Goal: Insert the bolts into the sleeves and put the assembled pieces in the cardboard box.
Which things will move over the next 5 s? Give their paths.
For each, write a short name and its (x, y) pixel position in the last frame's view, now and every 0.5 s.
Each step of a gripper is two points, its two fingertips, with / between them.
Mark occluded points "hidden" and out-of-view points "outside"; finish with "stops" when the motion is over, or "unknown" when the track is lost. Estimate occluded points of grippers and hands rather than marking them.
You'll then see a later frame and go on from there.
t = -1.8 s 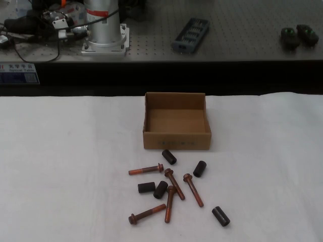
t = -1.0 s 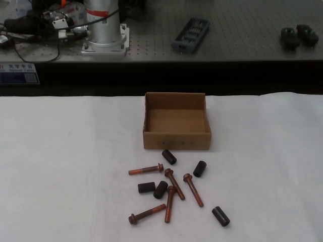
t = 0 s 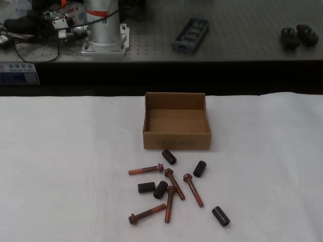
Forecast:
right gripper: outside outside outside outside outside outside (319, 238)/(322, 232) (300, 235)/(301, 224) (252, 214)/(257, 191) (226, 214)/(239, 195) (215, 218)/(231, 206)

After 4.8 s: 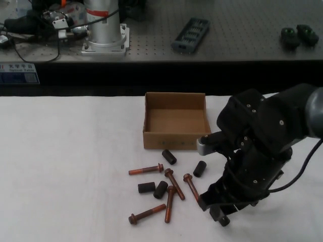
black cylindrical sleeve: (221, 216) (221, 216) (221, 216) (224, 213) (234, 209) (260, 209) (271, 227) (269, 228) (264, 229) (261, 232) (261, 232)
rusty flange bolt: (146, 214) (146, 214) (146, 214) (146, 214) (146, 214) (146, 214) (146, 214) (146, 214) (146, 213) (146, 207) (147, 208)
left gripper: outside outside outside outside outside outside (81, 209)/(80, 220) (121, 173)/(109, 202) (136, 204)/(138, 228) (143, 196)/(147, 218) (144, 194)/(148, 216)
right gripper: (215, 217)/(233, 204) (215, 220)/(230, 209) (216, 223)/(227, 214) (219, 221)/(228, 213) (229, 216)/(238, 208) (254, 217)/(263, 207) (264, 236)/(274, 226) (262, 236)/(272, 227) (257, 237)/(267, 228) (255, 239)/(265, 230) (255, 239)/(265, 230)

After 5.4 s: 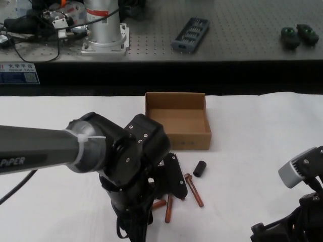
black cylindrical sleeve: (261, 232) (260, 233) (260, 233) (259, 233) (254, 224) (252, 219) (252, 219) (258, 231) (262, 239) (262, 241) hidden
rusty flange bolt: (148, 209) (149, 209) (140, 221) hidden hidden hidden hidden hidden hidden hidden hidden
left gripper: (144, 199)/(149, 221) (148, 205)/(151, 214) (135, 217)/(135, 226) outside outside outside outside (103, 194)/(120, 225) (87, 228)/(117, 231) outside outside
right gripper: (255, 239)/(265, 230) (253, 241)/(263, 232) (253, 241)/(263, 232) (253, 241)/(262, 232) (248, 234)/(257, 222) (246, 229)/(255, 217) (246, 229)/(255, 217) (252, 239)/(261, 229) (257, 241)/(267, 239) (257, 241)/(267, 241) (256, 241)/(266, 241)

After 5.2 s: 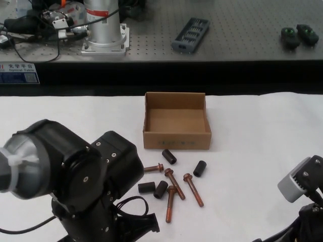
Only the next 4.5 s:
black cylindrical sleeve: hidden hidden hidden hidden hidden (220, 190) (193, 150) (187, 137) (187, 134) (187, 130)
rusty flange bolt: hidden hidden hidden hidden (133, 200) (154, 139) (163, 119) (170, 110) (174, 104) (178, 97)
left gripper: outside outside outside outside (128, 190)/(135, 190) (150, 125)/(157, 128) (161, 106)/(168, 110) (167, 98)/(174, 102) (171, 92)/(178, 96) (175, 85)/(182, 89)
right gripper: (256, 241)/(265, 241) (255, 241)/(265, 241) (254, 241)/(264, 241) (253, 241)/(263, 241) (252, 241)/(261, 241) (214, 197)/(223, 188) (187, 156)/(195, 148) (182, 143)/(190, 135) (182, 139)/(190, 131) (182, 136)/(190, 128)

